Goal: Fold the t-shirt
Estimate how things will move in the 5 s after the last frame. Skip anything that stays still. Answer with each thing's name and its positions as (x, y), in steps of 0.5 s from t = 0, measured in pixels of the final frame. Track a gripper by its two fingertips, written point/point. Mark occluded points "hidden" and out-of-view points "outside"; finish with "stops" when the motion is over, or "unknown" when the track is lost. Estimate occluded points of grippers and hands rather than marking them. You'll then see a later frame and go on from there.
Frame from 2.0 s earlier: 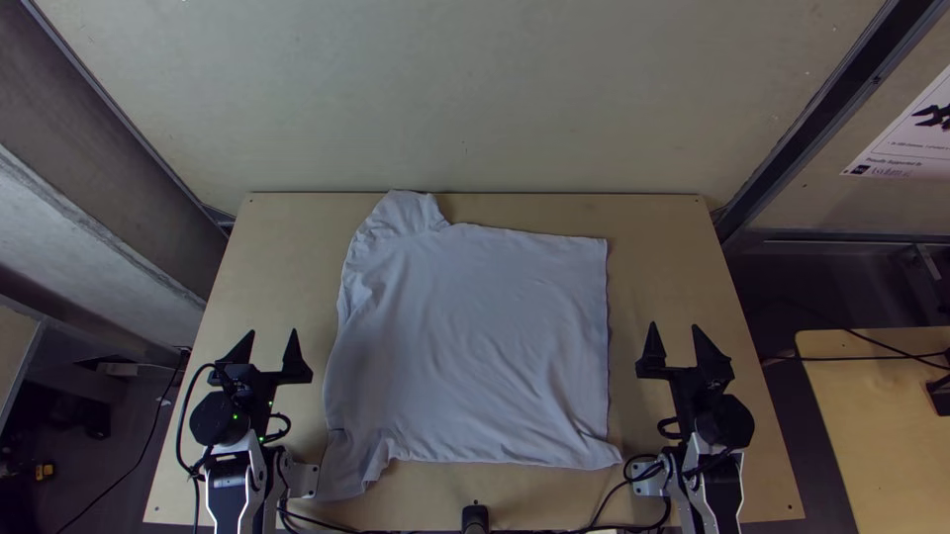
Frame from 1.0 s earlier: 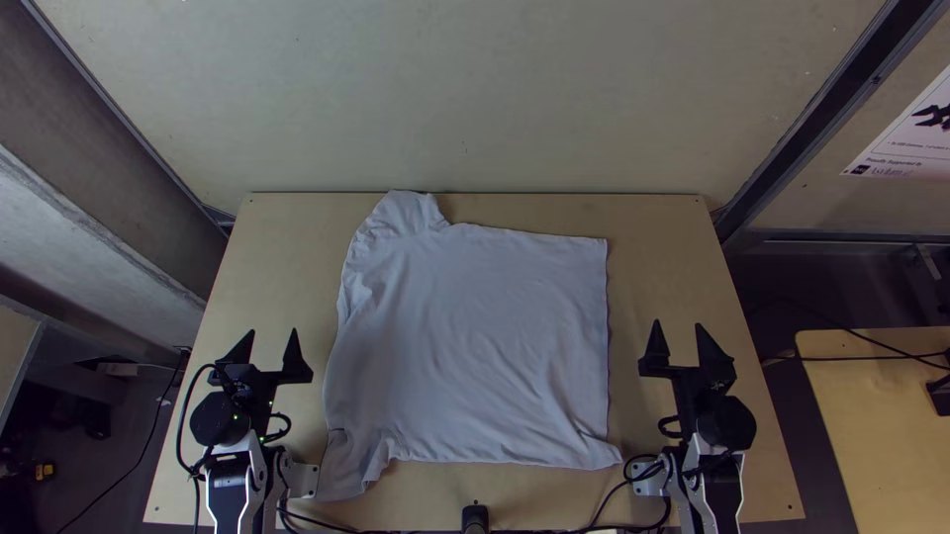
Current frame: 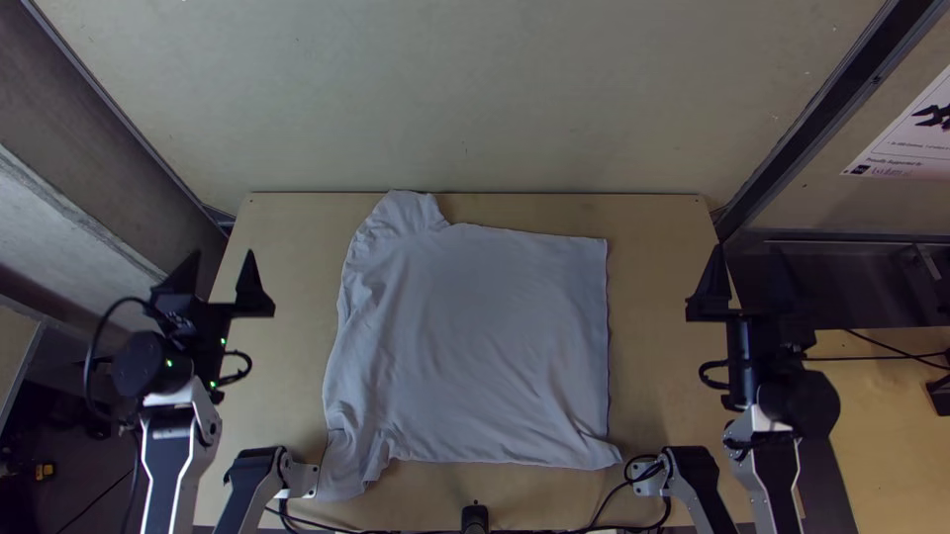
light gray t-shirt: (463, 344) (463, 344) (463, 344) (463, 344) (463, 344) (463, 344) (463, 344) (463, 344) (465, 341) (475, 323) (479, 309)
robot's left gripper: (205, 245)/(263, 246) (224, 160)/(281, 167) (284, 124)/(331, 131) (319, 151)/(358, 155) (346, 191)/(379, 195) (354, 207)/(386, 211) (357, 209)/(389, 213) (356, 211)/(389, 214) (355, 212)/(388, 215) (349, 186)/(384, 187) (363, 169)/(363, 169)
robot's right gripper: (713, 239)/(773, 242) (720, 157)/(783, 162) (655, 139)/(708, 140) (627, 159)/(671, 166) (616, 175)/(654, 187) (610, 195)/(646, 210) (602, 222)/(635, 237) (593, 233)/(626, 246) (584, 234)/(617, 246) (588, 200)/(621, 214) (592, 182)/(624, 195)

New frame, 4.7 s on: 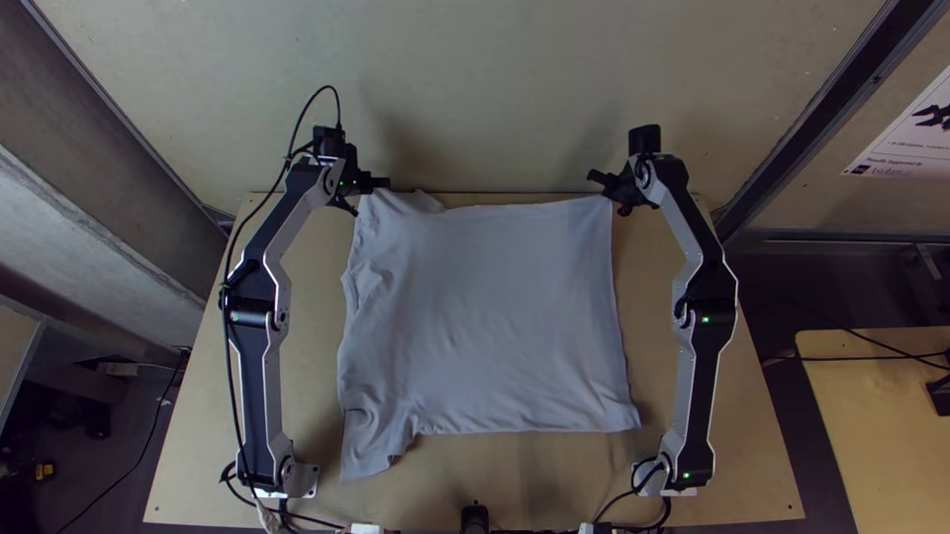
light gray t-shirt: (478, 317) (479, 309) (479, 311) (479, 315) (479, 321) (479, 329) (479, 336) stops
robot's left gripper: (348, 180)/(383, 180) (363, 169)/(363, 169) (365, 186)/(365, 186) (360, 205)/(360, 205) (357, 211)/(357, 211) (353, 235)/(353, 235) (348, 267)/(348, 267) (347, 296)/(347, 296) (329, 308)/(365, 306) (312, 298)/(350, 292) (316, 346)/(356, 347)
robot's right gripper: (593, 186)/(625, 200) (591, 183)/(622, 197) (591, 186)/(624, 198) (591, 200)/(624, 209) (597, 211)/(632, 219) (603, 223)/(640, 231) (606, 240)/(644, 248) (603, 272)/(640, 279) (603, 286)/(641, 291) (635, 280)/(678, 290) (652, 307)/(699, 318)

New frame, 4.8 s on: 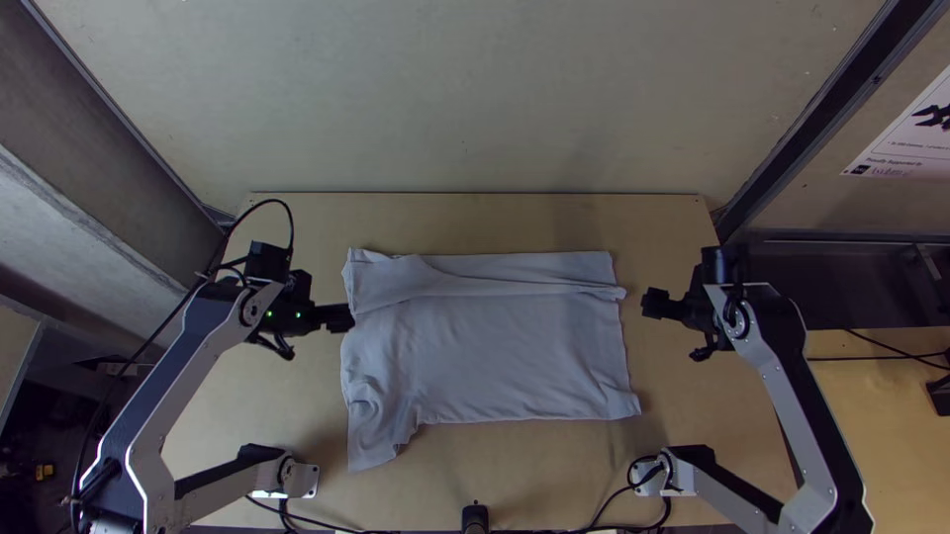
light gray t-shirt: (479, 340) (479, 340) (479, 340) (479, 340) (479, 340) (479, 340) (478, 340) (477, 329) (473, 317) (472, 304) (473, 298)
robot's left gripper: (314, 327)/(354, 324) (314, 396)/(355, 405) (315, 417)/(354, 433) (326, 416)/(364, 433) (333, 408)/(370, 424) (329, 404)/(367, 418) (320, 401)/(360, 412) (297, 380)/(338, 385) (315, 361)/(315, 361) (320, 318)/(320, 318) (329, 290)/(329, 290)
robot's right gripper: (649, 302)/(695, 312) (637, 329)/(683, 339) (630, 338)/(675, 347) (623, 367)/(668, 375) (619, 405)/(664, 409) (612, 407)/(655, 409) (608, 408)/(650, 408) (613, 384)/(656, 387) (609, 350)/(652, 354) (605, 322)/(647, 325) (598, 289)/(639, 293)

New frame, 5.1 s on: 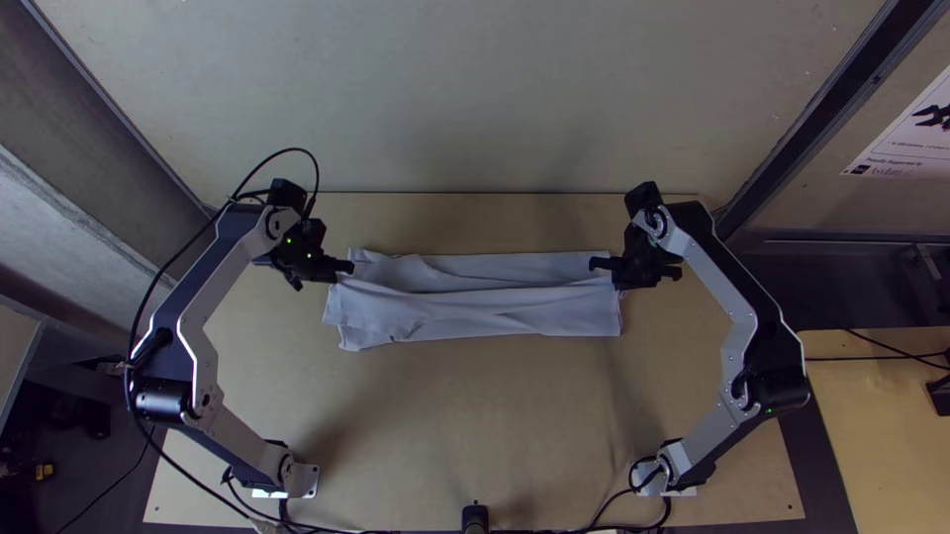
light gray t-shirt: (473, 297) (474, 295) (476, 294) (477, 292) (477, 292) (477, 292) (477, 292) (471, 293) (463, 295) (395, 295) (344, 292)
robot's left gripper: (315, 281)/(347, 284) (344, 263)/(344, 263) (343, 263)/(377, 264) (320, 249)/(354, 241) (308, 285)/(331, 268) (319, 307)/(334, 286) (345, 306)/(357, 285) (379, 299)/(403, 288) (365, 299)/(396, 294) (278, 294)/(315, 292) (217, 270)/(259, 279)
robot's right gripper: (596, 286)/(637, 290) (594, 278)/(633, 282) (597, 276)/(634, 281) (628, 253)/(669, 259) (659, 224)/(704, 236) (661, 229)/(707, 242) (659, 231)/(704, 243) (649, 248)/(695, 259) (639, 257)/(683, 268) stops

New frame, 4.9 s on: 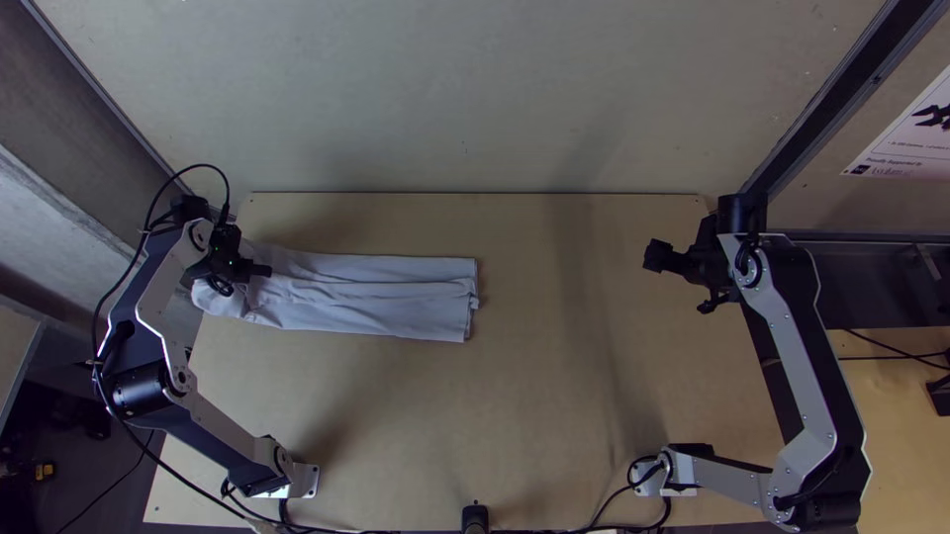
light gray t-shirt: (341, 292) (352, 291) (370, 292) (387, 294) (405, 295) stops
robot's left gripper: (220, 273)/(262, 278) (235, 248)/(279, 267) (292, 238)/(332, 264) (352, 249)/(385, 278) (391, 269)/(418, 299) (490, 307)/(524, 323) (470, 275)/(505, 290) (331, 174)/(381, 184) (197, 195)/(262, 203) (181, 269)/(249, 272) (212, 306)/(270, 304)
robot's right gripper: (644, 257)/(686, 270) (643, 258)/(686, 272) (655, 260)/(697, 276) (670, 268)/(712, 286) (678, 274)/(720, 293) (676, 291)/(718, 309) (688, 270)/(731, 287) (709, 185)/(762, 196) (749, 178)/(815, 185) (734, 265)/(802, 266) (684, 306)/(739, 307)

